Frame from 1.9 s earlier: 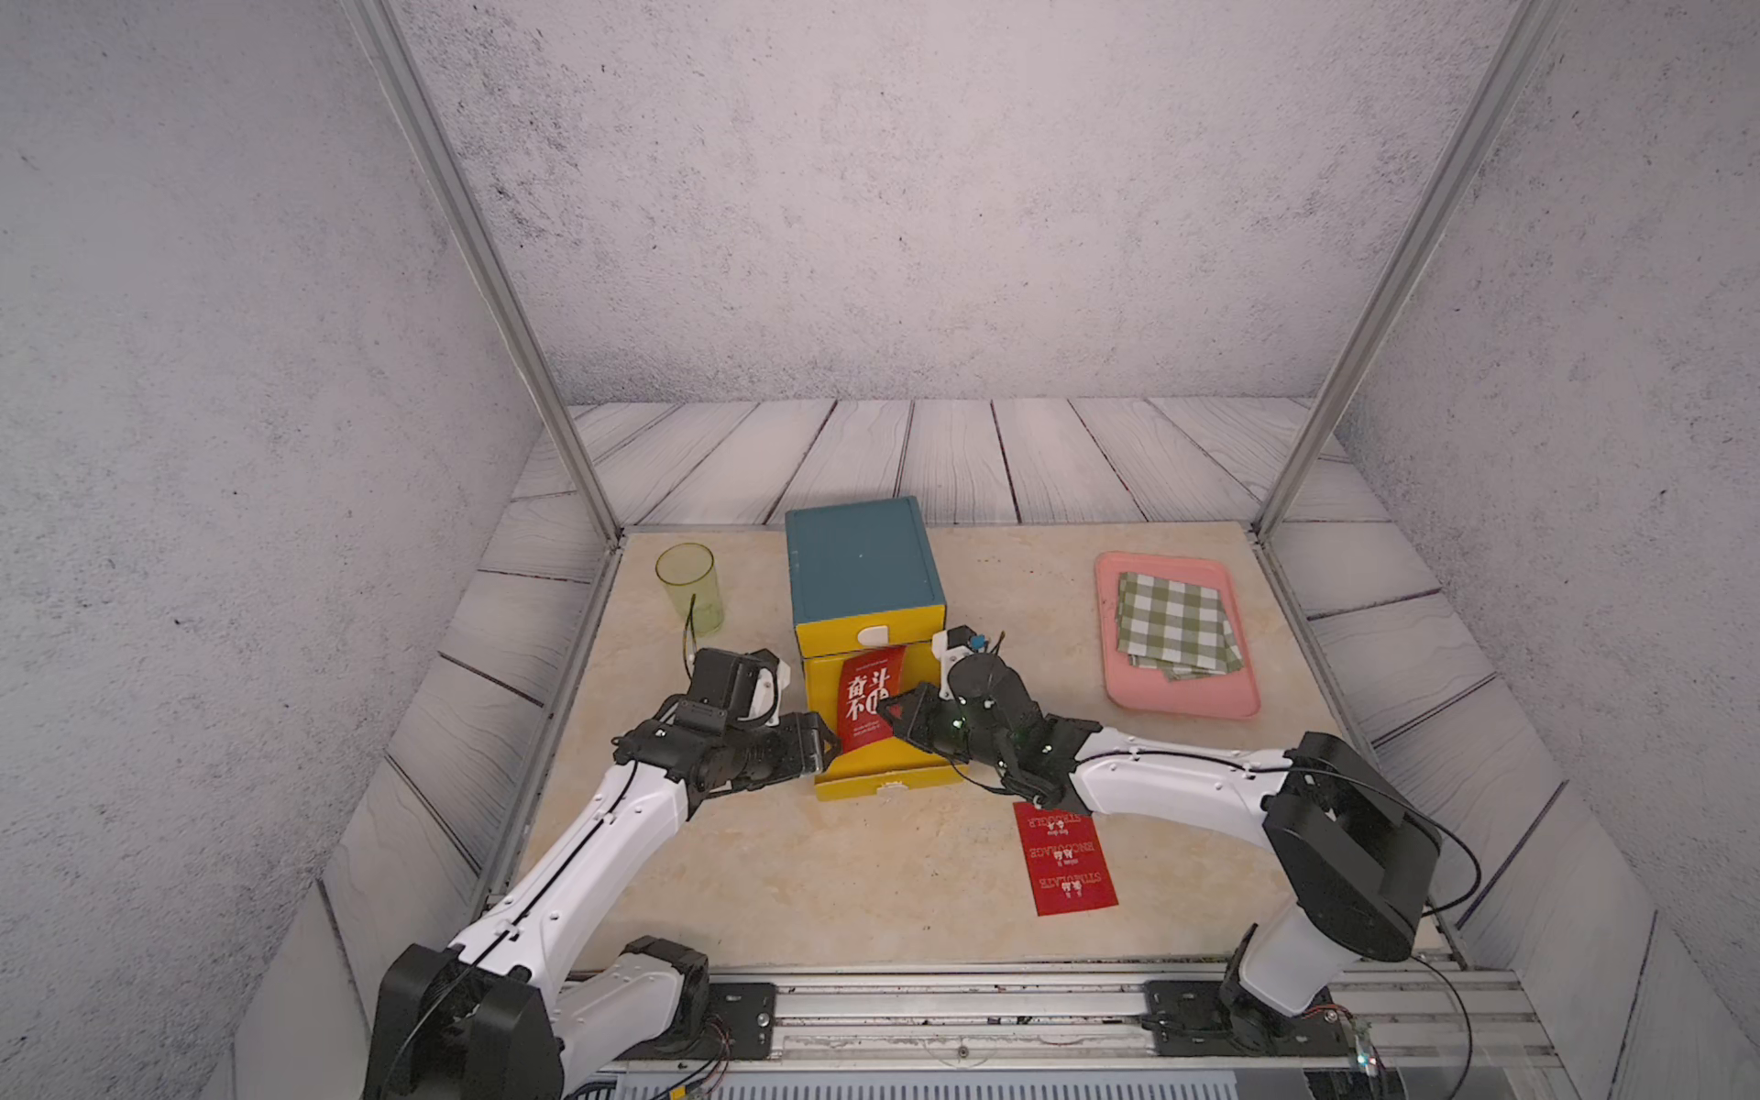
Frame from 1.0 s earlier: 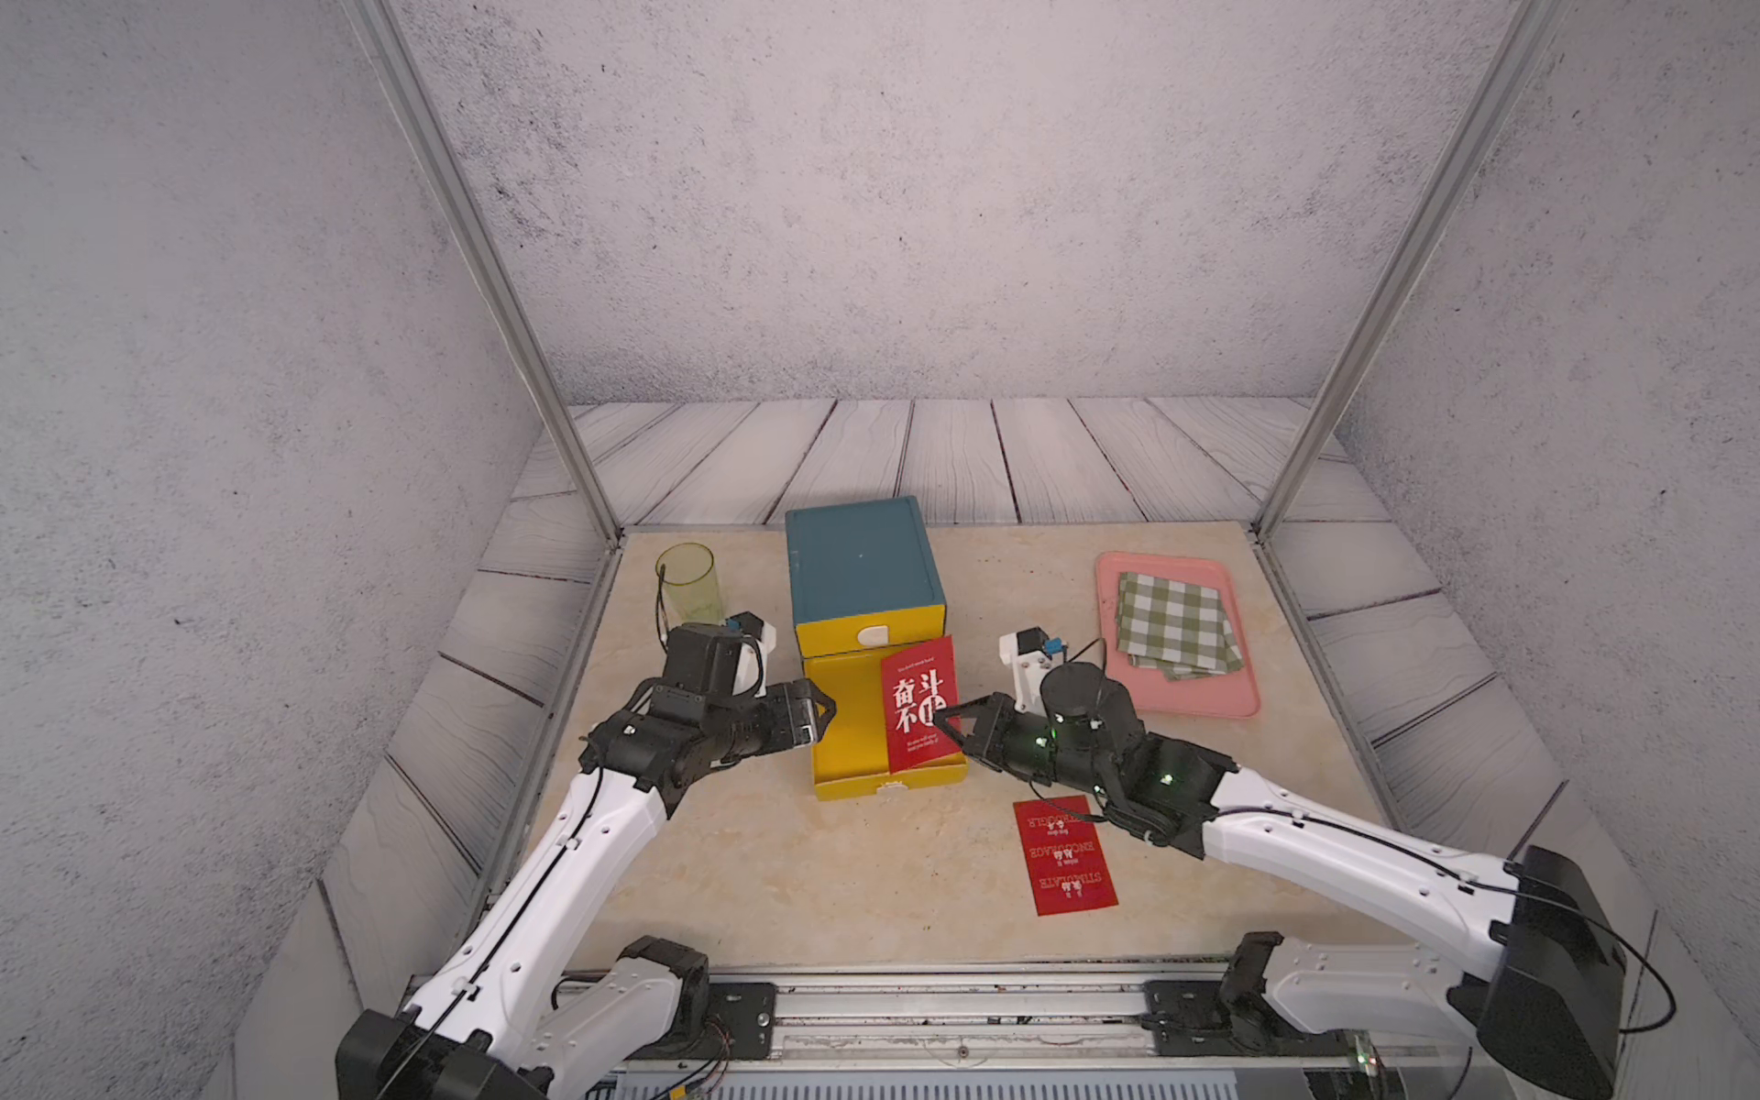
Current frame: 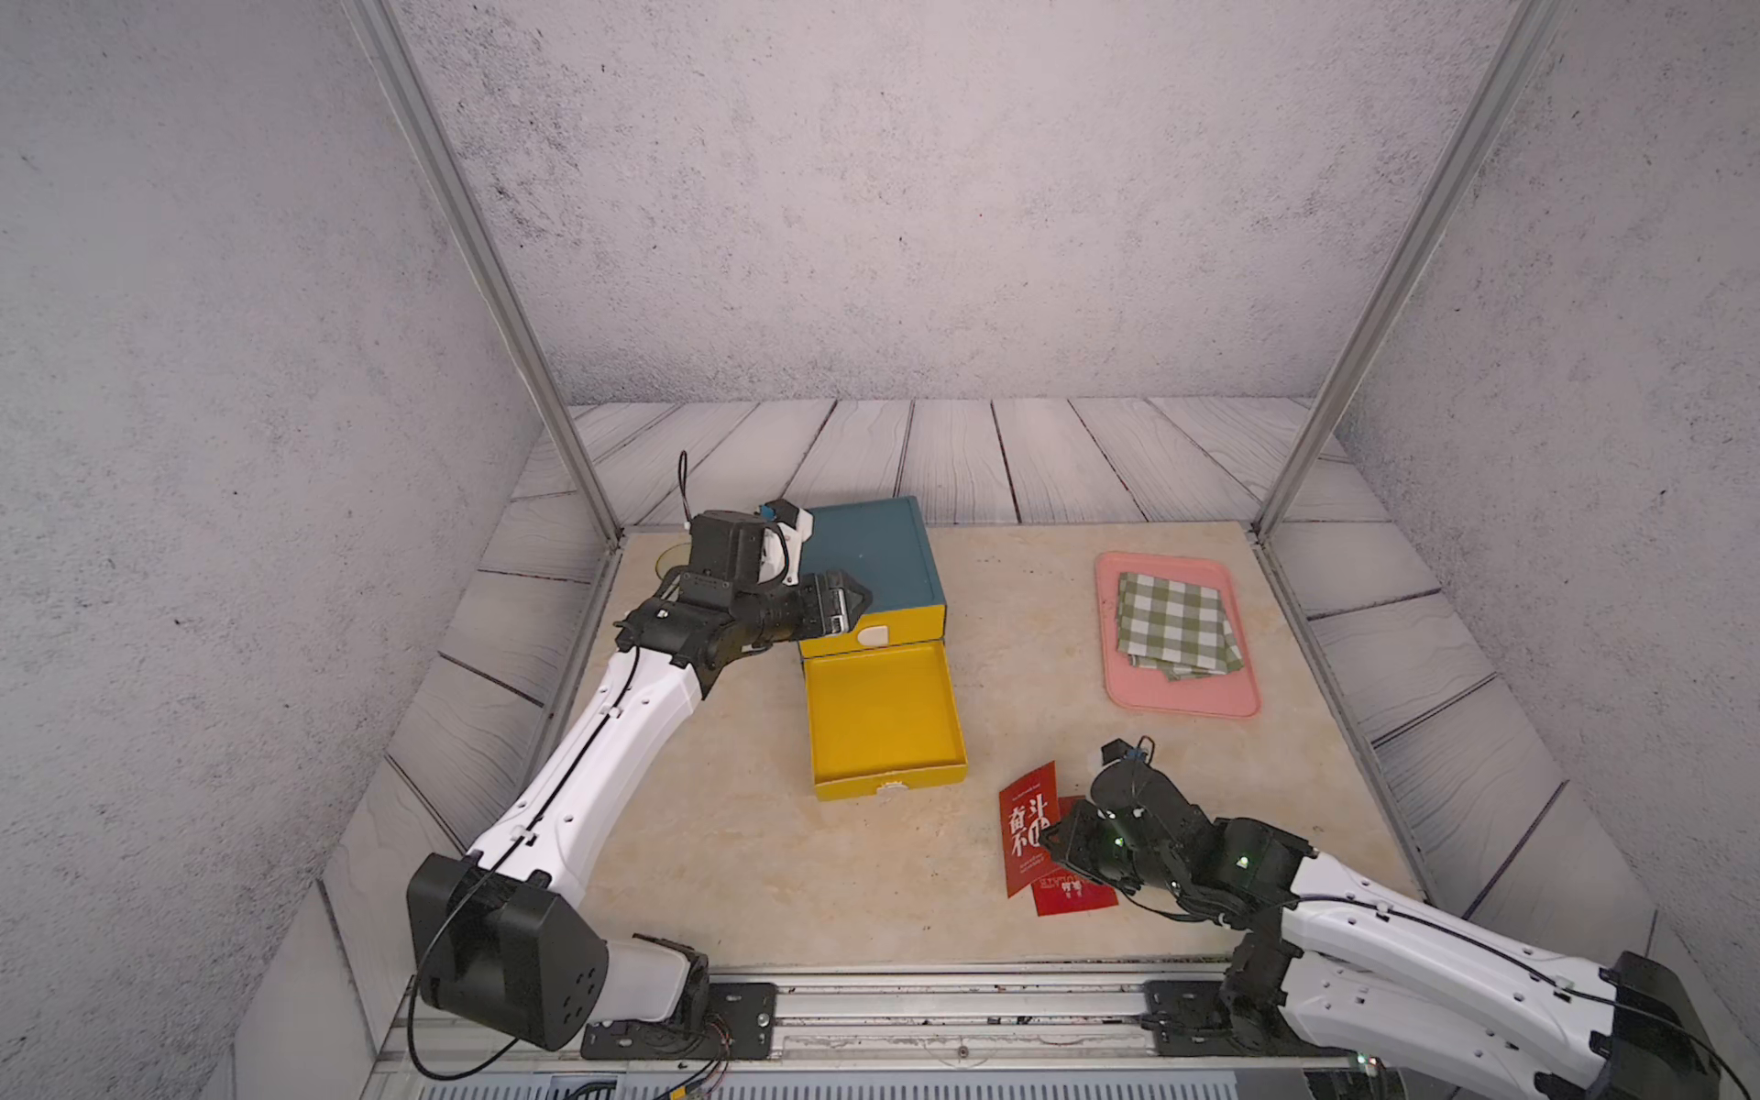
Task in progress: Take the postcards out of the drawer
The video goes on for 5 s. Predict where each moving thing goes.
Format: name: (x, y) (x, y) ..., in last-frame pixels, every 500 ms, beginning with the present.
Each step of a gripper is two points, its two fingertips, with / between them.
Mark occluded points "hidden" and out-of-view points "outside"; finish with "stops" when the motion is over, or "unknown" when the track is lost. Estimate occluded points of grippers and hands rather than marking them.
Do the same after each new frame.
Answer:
red postcard with bold white characters: (1031, 828) (980, 851) (967, 868) stops
robot's left gripper: (825, 604)/(870, 597) (827, 604)/(872, 597) (827, 615)/(872, 608) (828, 616)/(873, 609) (828, 618)/(873, 611) (828, 618)/(873, 611) (828, 618)/(873, 611) (826, 618)/(871, 611) (834, 569)/(881, 564) (846, 573)/(890, 567) (848, 576)/(892, 569)
robot's right gripper: (1043, 837)/(1043, 837) (1002, 862)/(1002, 862) (993, 884)/(994, 884) (994, 880)/(1008, 885) (999, 882)/(1021, 890) (1002, 885)/(1029, 893) (972, 863)/(999, 869) (939, 884)/(966, 883) (913, 828)/(940, 822) (917, 783)/(943, 778) (910, 757)/(935, 752)

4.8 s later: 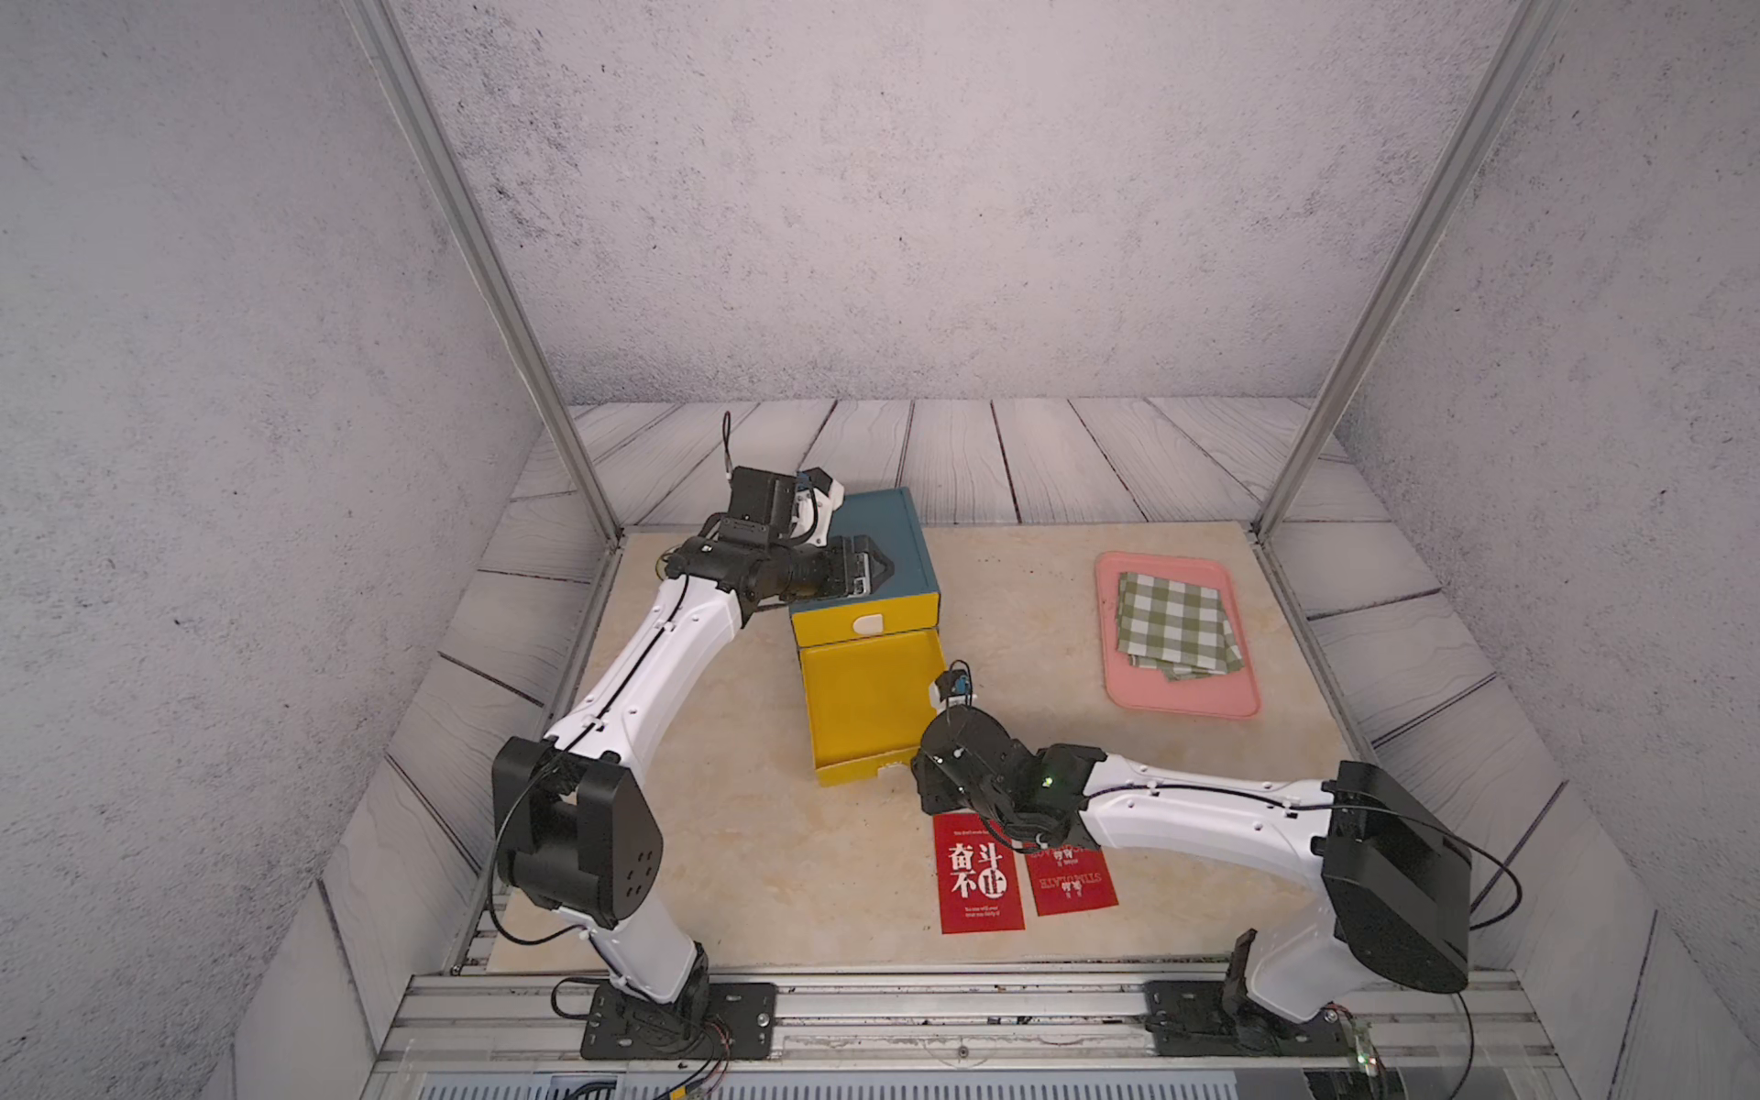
yellow drawer: (877, 704) (875, 689) (873, 674) (869, 656) (865, 635) (863, 620) stops
robot's right gripper: (914, 762)/(939, 757) (907, 753)/(933, 748) (906, 727)/(931, 722) (882, 710)/(907, 705) (875, 681)/(898, 678) (867, 666)/(889, 665) (864, 658)/(885, 658) (891, 688)/(913, 690) (883, 696)/(894, 708) (879, 701)/(886, 717) (870, 691)/(876, 707)

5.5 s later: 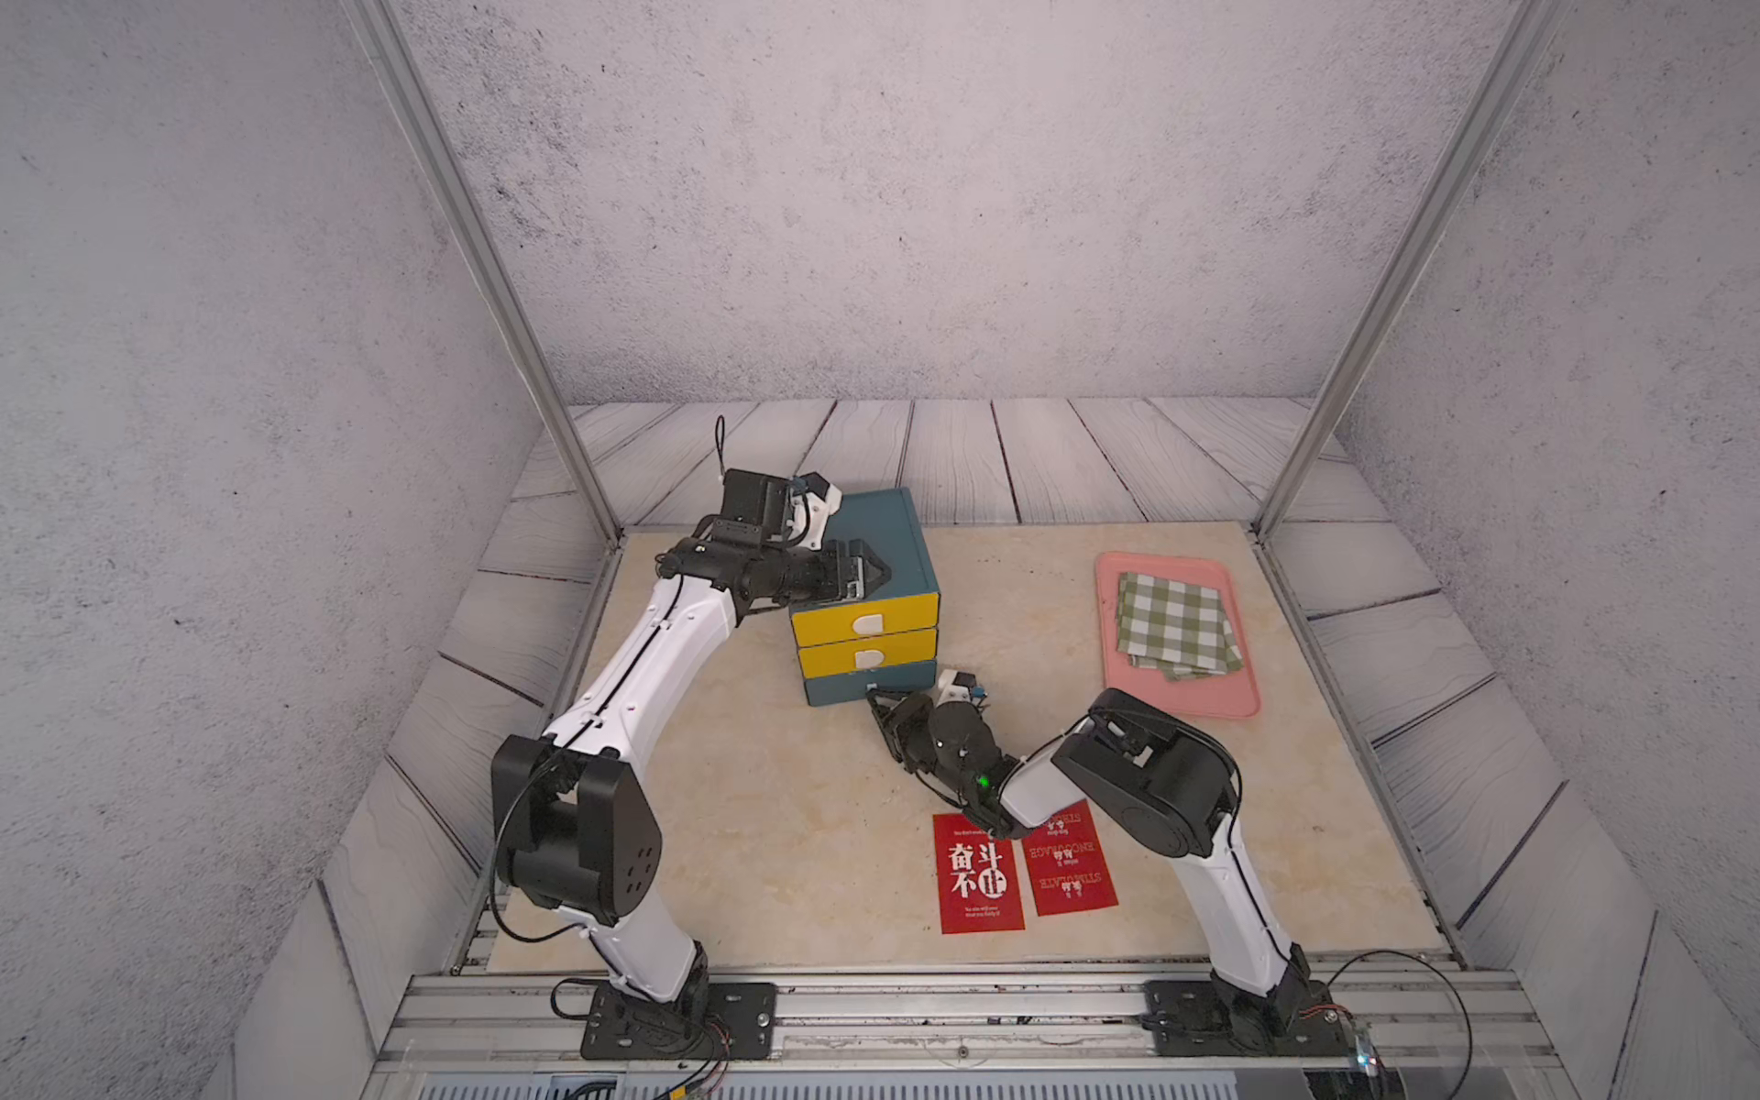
red postcard with thin white script: hidden hidden hidden (863, 654) (867, 672) (873, 698) (879, 722) (882, 733) stops
teal drawer: (866, 641) (866, 641) (866, 641) (873, 655) (878, 675) (884, 700) (890, 724) (893, 735) stops
robot's right gripper: (870, 692)/(876, 708) (872, 688)/(875, 700) (873, 689)/(874, 695) (882, 700)/(882, 701) (889, 721)/(889, 723) (898, 753)/(899, 754) (903, 781)/(904, 782) (906, 793)/(907, 794) (913, 802)/(914, 803) (913, 807)/(915, 810) (914, 797)/(926, 815)

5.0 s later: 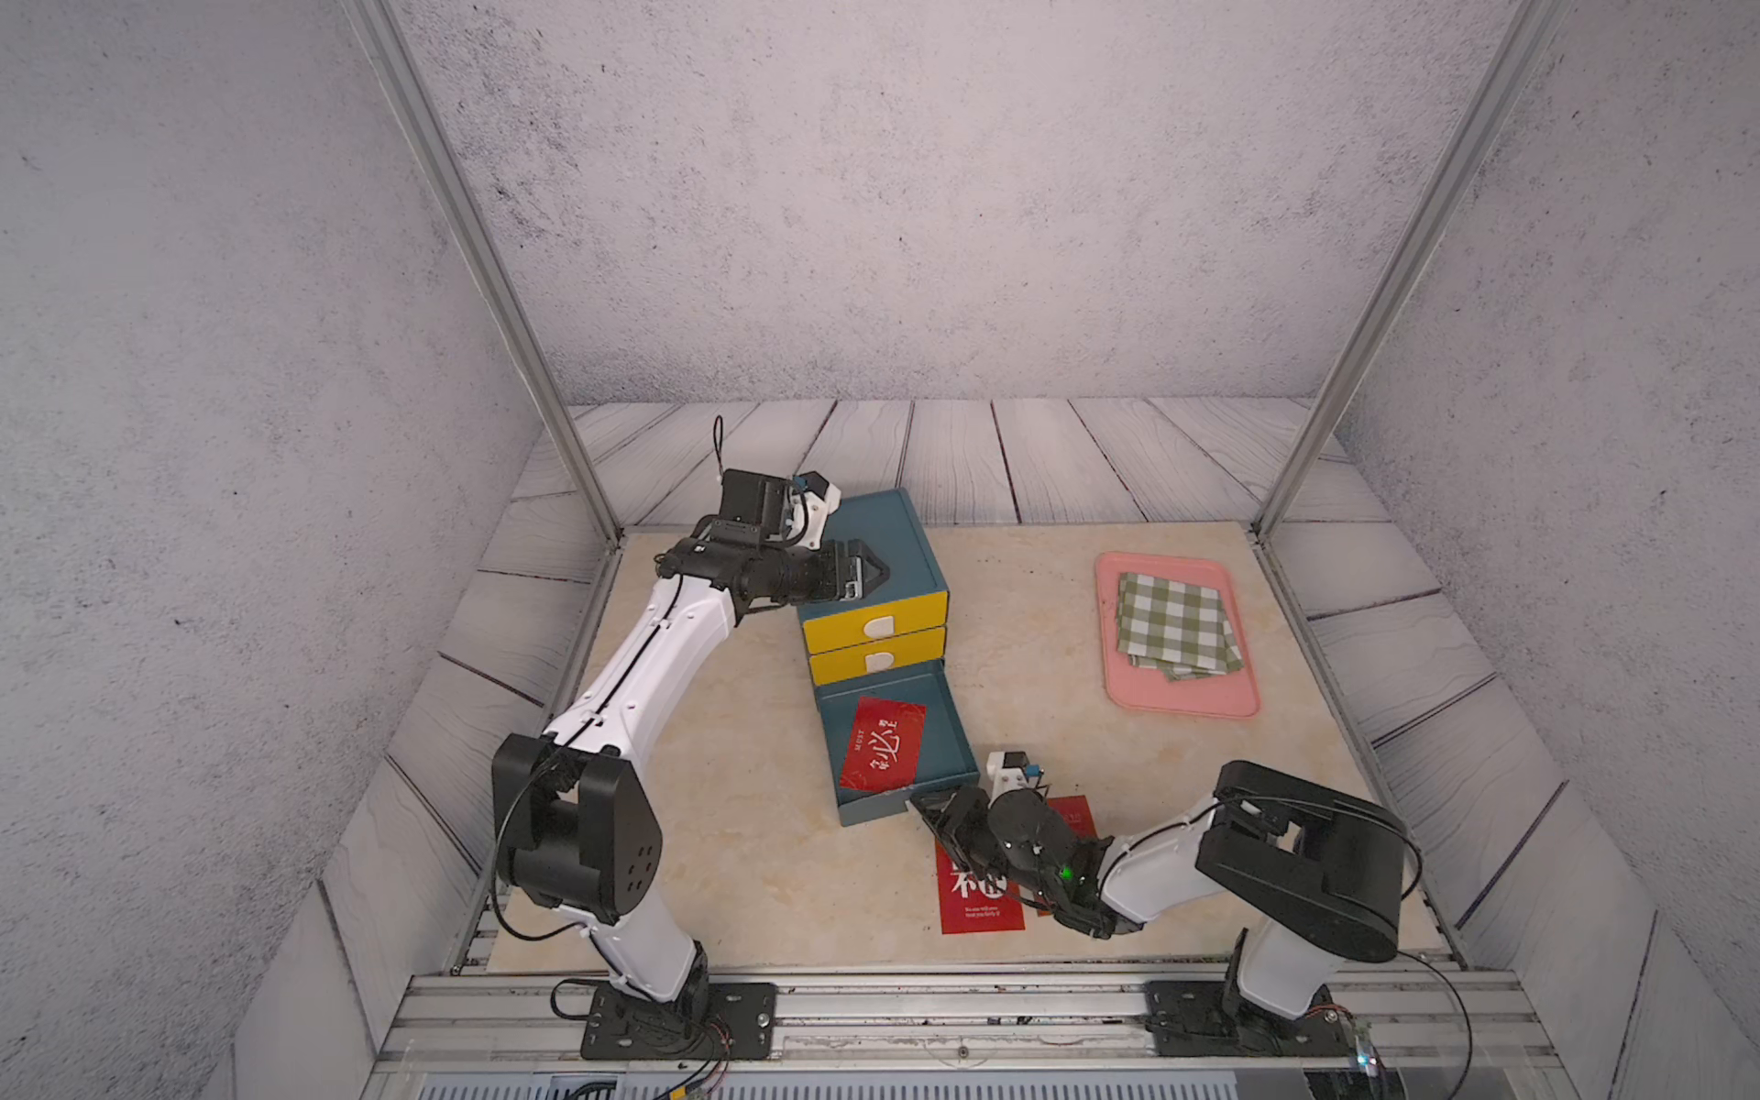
robot's left gripper: (843, 578)/(886, 573) (809, 576)/(856, 570) (786, 730)/(825, 721) (799, 755)/(832, 744) (813, 764)/(844, 754) (819, 766)/(848, 756) stops
robot's right gripper: (914, 797)/(926, 815) (934, 766)/(959, 785) (913, 721)/(948, 728) (883, 746)/(925, 745) (881, 751)/(928, 747) (877, 751)/(929, 749) (876, 743)/(930, 743) (876, 746)/(930, 746) (873, 747)/(926, 747) stops

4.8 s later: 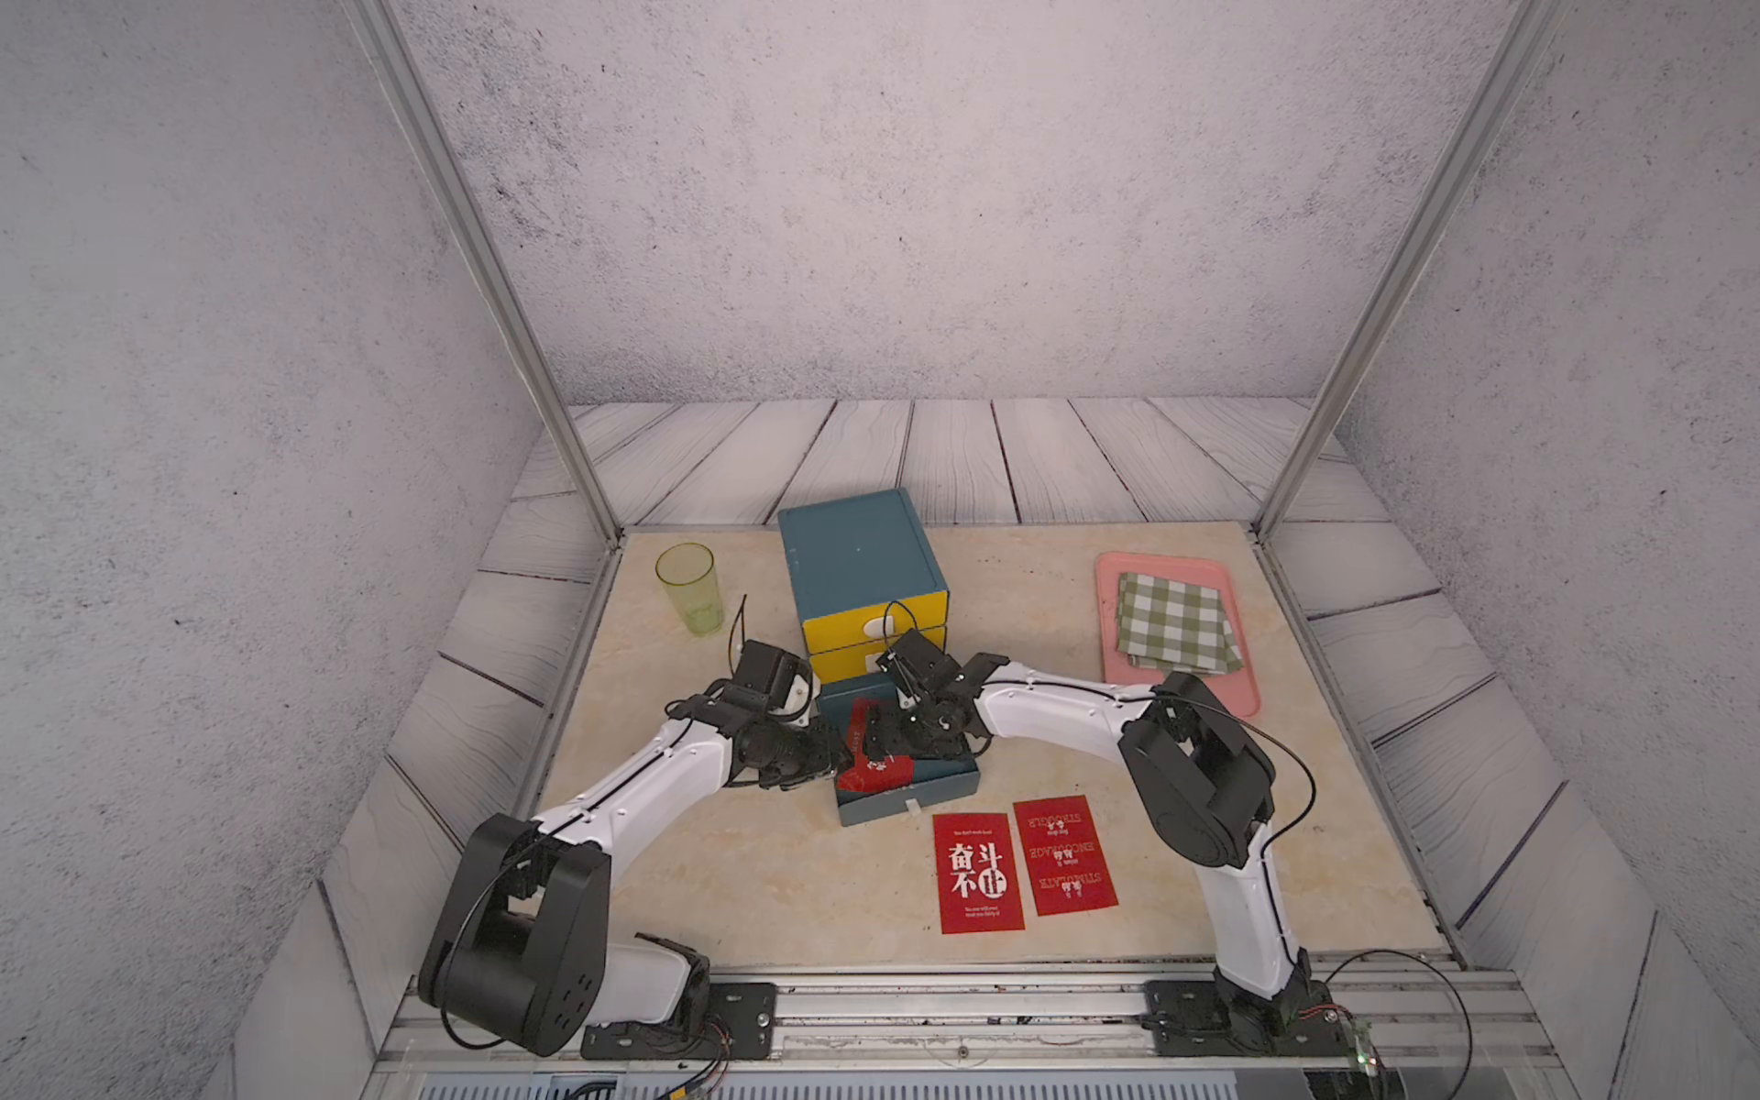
robot's right gripper: (863, 751)/(915, 751) (867, 758)/(918, 756) (870, 762)/(918, 759) (863, 764)/(910, 759) (857, 763)/(903, 757) (853, 759)/(897, 753) (851, 753)/(894, 748) (850, 750)/(891, 745) (841, 755)/(882, 749) stops

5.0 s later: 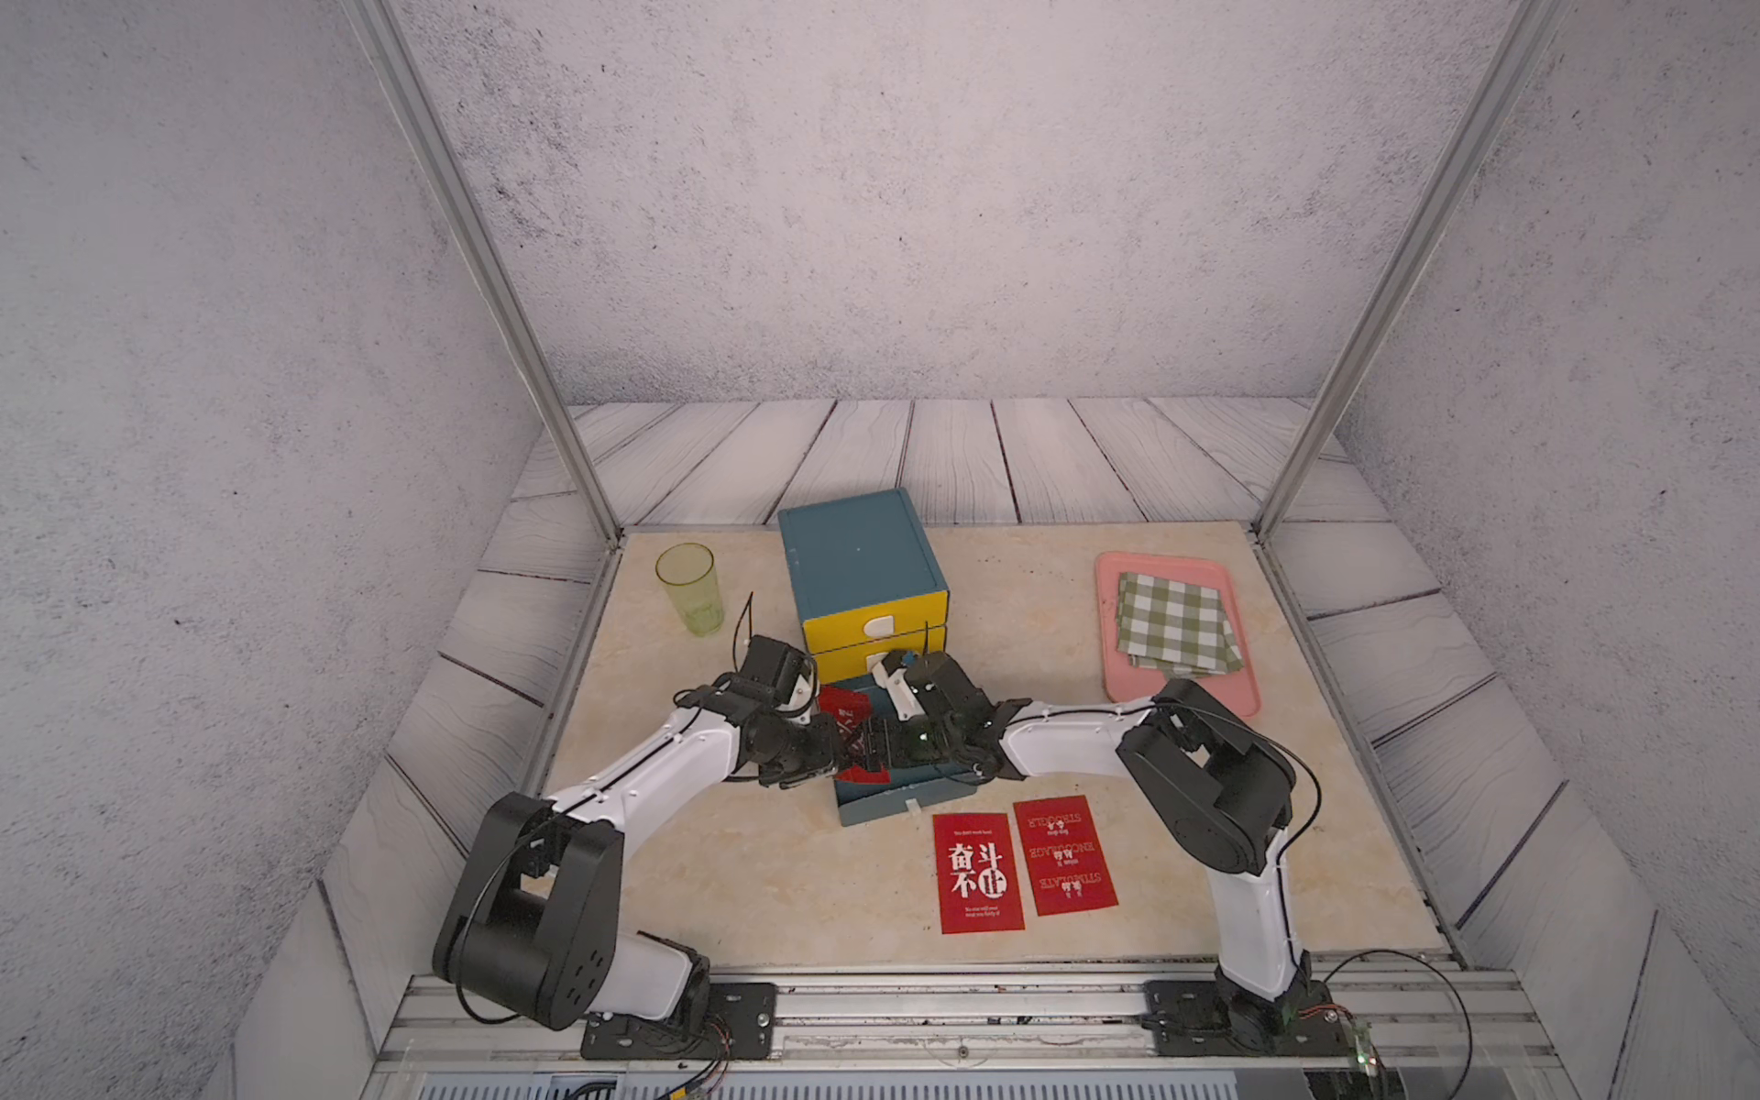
red postcard with thin white script: (850, 737) (850, 734) (853, 737) (855, 734) (859, 723) (866, 709) (864, 691) (856, 675) (850, 674) (852, 625) (858, 569)
robot's left gripper: (827, 769)/(851, 762) (828, 768)/(850, 761) (837, 762)/(843, 760) (839, 759)/(840, 759) (845, 746)/(846, 746) (850, 735)/(851, 734) (845, 727)/(846, 726) (833, 710)/(834, 710) (828, 720)/(829, 720) (834, 666)/(835, 666) (853, 581)/(854, 580)
robot's right gripper: (839, 754)/(876, 749) (839, 754)/(875, 750) (840, 758)/(876, 755) (842, 759)/(879, 756) (848, 746)/(888, 742) (865, 728)/(908, 718) (930, 741)/(976, 729) (943, 831)/(990, 814) (921, 820)/(966, 806) (895, 806)/(941, 794) (897, 802)/(944, 791)

